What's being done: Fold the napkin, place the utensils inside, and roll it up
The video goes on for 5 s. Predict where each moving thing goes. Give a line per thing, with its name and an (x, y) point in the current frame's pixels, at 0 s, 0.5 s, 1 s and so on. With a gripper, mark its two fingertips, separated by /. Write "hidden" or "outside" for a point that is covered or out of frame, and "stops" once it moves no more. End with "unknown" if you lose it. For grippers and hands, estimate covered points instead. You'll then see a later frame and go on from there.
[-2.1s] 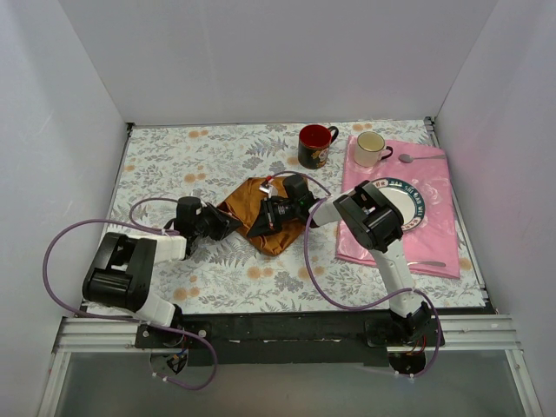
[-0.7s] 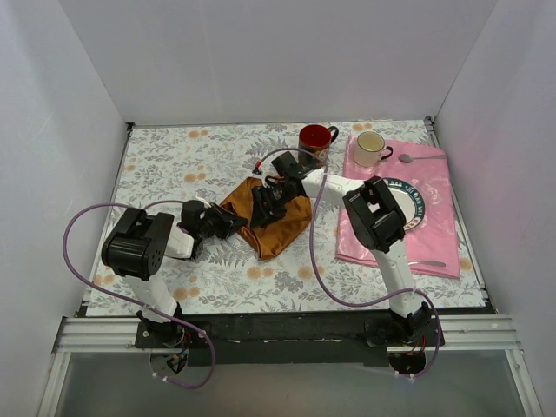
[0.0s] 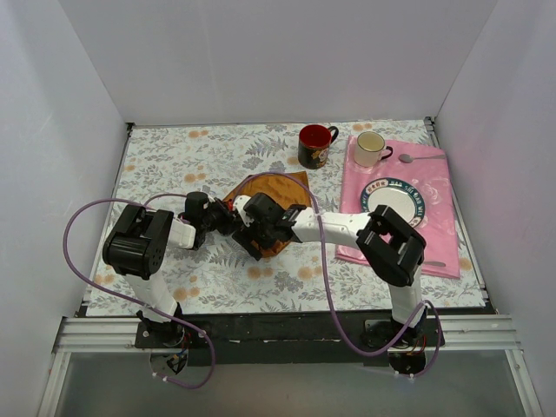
orange satin napkin: (270, 209) (267, 213) (263, 217) (259, 220) (260, 222) (260, 223) (259, 222) (261, 220) stops
robot's left gripper: (248, 219)/(249, 218) (248, 220)/(249, 219) (246, 220)/(247, 219) (223, 206)/(238, 193) (225, 255)/(237, 236) (233, 246)/(240, 229) (237, 239)/(239, 234) (239, 237)/(241, 233) (240, 236)/(243, 233) (240, 240)/(243, 236) (240, 241)/(243, 238)
robot's right gripper: (251, 252)/(267, 232) (246, 241)/(254, 232) (247, 236)/(247, 236) (242, 244)/(242, 244) (241, 245)/(241, 245) (241, 244)/(241, 244) (242, 243)/(242, 243) (241, 235)/(252, 230) (242, 261)/(253, 236) (247, 254)/(256, 233) (250, 242)/(250, 242)

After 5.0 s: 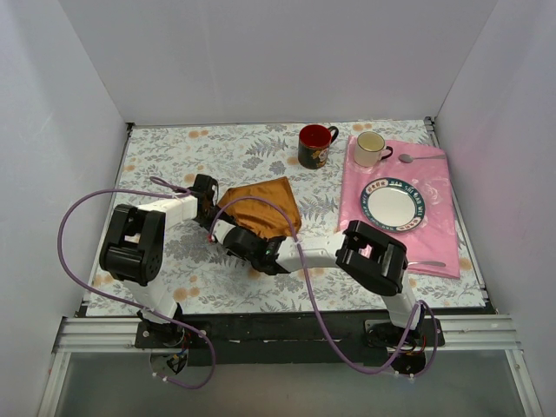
orange satin napkin: (261, 217) (262, 217) (261, 220) (259, 223) (259, 225) stops
robot's left gripper: (240, 241)/(243, 238) (235, 240)/(247, 227) (219, 237)/(234, 221) (219, 252)/(235, 230) (232, 249)/(242, 230) (239, 241)/(241, 237) (239, 241)/(241, 237) (238, 245)/(241, 241) (237, 247)/(240, 243) (222, 238)/(237, 220) (211, 240)/(228, 219)
robot's right gripper: (250, 242)/(250, 242) (248, 243)/(248, 243) (244, 247)/(244, 247) (245, 248)/(246, 248) (245, 249)/(245, 249) (245, 247)/(245, 247) (242, 248)/(252, 236) (240, 261)/(249, 244) (244, 245)/(244, 245) stops

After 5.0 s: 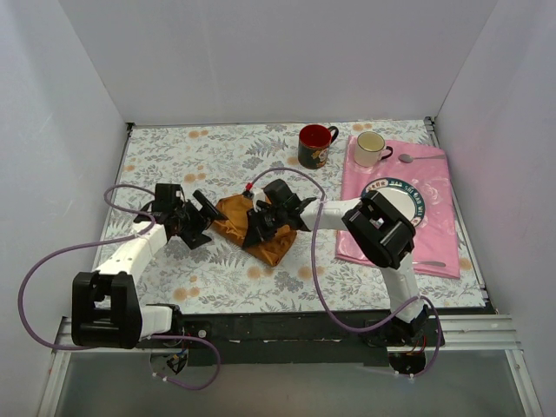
robot's left gripper: (210, 238)/(227, 218) (230, 249)/(244, 228) (239, 241)/(242, 236) (241, 239)/(243, 236) (241, 240)/(243, 237) (240, 243)/(243, 240) (239, 241)/(244, 236) (224, 235)/(239, 219) (231, 248)/(246, 229) (243, 238)/(246, 234) (243, 238)/(245, 236)
robot's right gripper: (245, 245)/(246, 245) (247, 245)/(247, 245) (246, 246)/(246, 246) (246, 244)/(251, 243) (241, 256)/(254, 238) (244, 252)/(252, 240) (248, 244)/(248, 244) stops

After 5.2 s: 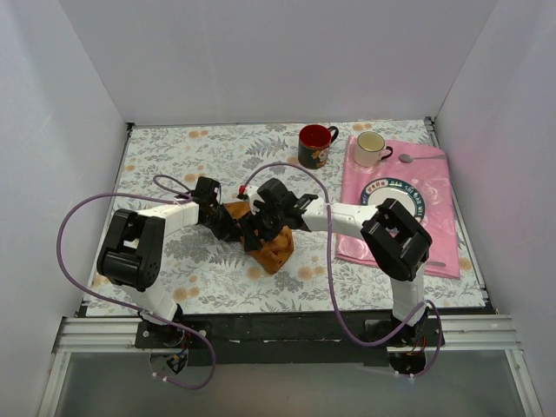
orange satin napkin: (263, 233) (262, 230) (261, 230) (260, 229) (259, 232) (258, 233) (257, 232) (256, 231) (254, 228) (250, 227) (246, 228)
robot's left gripper: (243, 238)/(245, 237) (244, 240)/(246, 238) (243, 239)/(245, 237) (226, 238)/(245, 224) (228, 238)/(247, 224) (235, 236)/(242, 230) (236, 234)/(242, 230) (239, 233)/(241, 231) (239, 233)/(242, 231) (222, 237)/(240, 224) (215, 242)/(232, 226)
robot's right gripper: (245, 249)/(258, 238) (242, 260)/(253, 242) (252, 243)/(252, 243) (250, 241)/(250, 241) (247, 245)/(248, 245) (246, 244)/(246, 244) (247, 241)/(251, 240) (242, 256)/(254, 239) (253, 249)/(256, 244) (253, 245)/(254, 243) (245, 245)/(246, 244)

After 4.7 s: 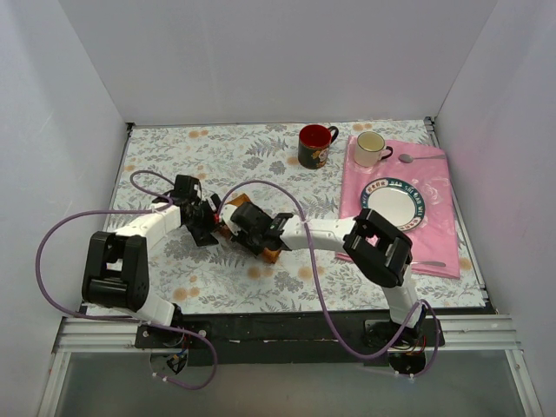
robot's left gripper: (218, 241)/(237, 227) (214, 242)/(231, 226) (219, 241)/(231, 228) (222, 233)/(228, 228) (224, 230)/(231, 225) (225, 230)/(231, 225) (215, 231)/(232, 219) (210, 224)/(229, 208) (224, 236)/(241, 220) (230, 231)/(236, 226) (233, 228)/(238, 225)
robot's right gripper: (249, 246)/(250, 245) (243, 246)/(244, 246) (241, 251)/(242, 251) (240, 249)/(246, 248) (240, 256)/(252, 239) (245, 246)/(248, 243) (243, 244)/(245, 243) (243, 245)/(244, 245) (243, 246)/(244, 246) (244, 245)/(247, 246) (244, 245)/(257, 235)

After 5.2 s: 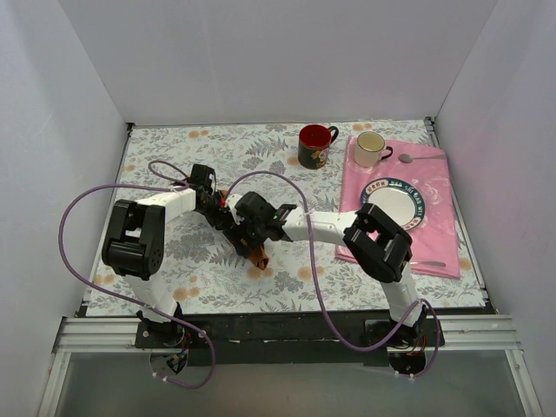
orange satin napkin: (244, 228) (245, 227) (247, 227) (249, 230) (250, 231) (250, 229) (250, 228) (250, 226) (250, 227) (255, 230) (257, 233)
robot's left gripper: (234, 228)/(239, 224) (234, 228)/(240, 223) (218, 226)/(238, 213) (226, 226)/(245, 213) (226, 215)/(232, 211) (226, 213)/(230, 210) (227, 213)/(231, 210) (227, 213)/(231, 210) (217, 218)/(234, 207) (216, 218)/(235, 203) (237, 226)/(251, 213)
robot's right gripper: (239, 251)/(253, 236) (246, 241)/(250, 237) (247, 237)/(250, 236) (247, 239)/(249, 239) (250, 241)/(252, 241) (244, 235)/(255, 230) (237, 239)/(249, 220) (241, 234)/(248, 223) (245, 228)/(247, 227) (248, 231)/(249, 231) (249, 233)/(250, 234)

